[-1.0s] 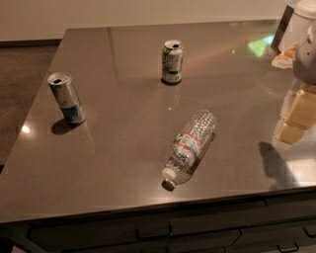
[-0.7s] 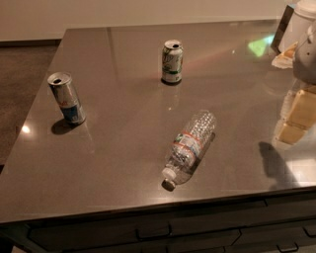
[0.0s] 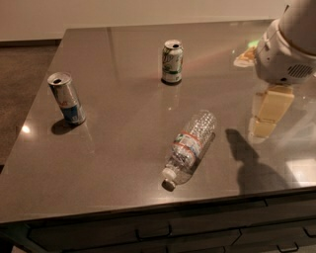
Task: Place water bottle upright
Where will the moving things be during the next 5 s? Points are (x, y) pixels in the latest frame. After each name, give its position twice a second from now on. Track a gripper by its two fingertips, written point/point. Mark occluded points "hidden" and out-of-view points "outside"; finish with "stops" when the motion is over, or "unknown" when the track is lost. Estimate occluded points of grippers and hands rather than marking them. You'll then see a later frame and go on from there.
clear plastic water bottle: (191, 146) (191, 146) (191, 146) (191, 146) (191, 146) (190, 145) (189, 144) (188, 132) (191, 119) (184, 107) (173, 101)
robot gripper: (234, 64)/(252, 142) (207, 70)/(241, 139) (185, 80)/(239, 142) (173, 99)/(237, 152) (161, 117)/(234, 161) (159, 127)/(223, 164) (167, 138)/(200, 161) (168, 129)/(193, 150) (170, 110)/(190, 132) (169, 94)/(180, 119) (164, 84)/(167, 112)

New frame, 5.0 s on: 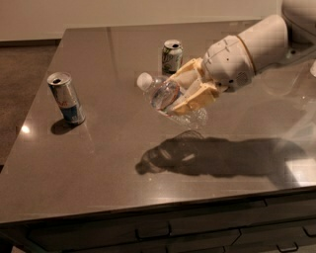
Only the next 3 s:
clear plastic water bottle: (173, 101) (174, 95) (178, 89) (181, 92) (185, 95) (187, 96) (186, 98)
robot gripper: (164, 84)/(167, 112) (169, 78)/(167, 103) (175, 75)/(171, 96) (181, 80)/(176, 97) (185, 83)/(180, 99) (187, 84)/(181, 102) (187, 85)/(180, 104)

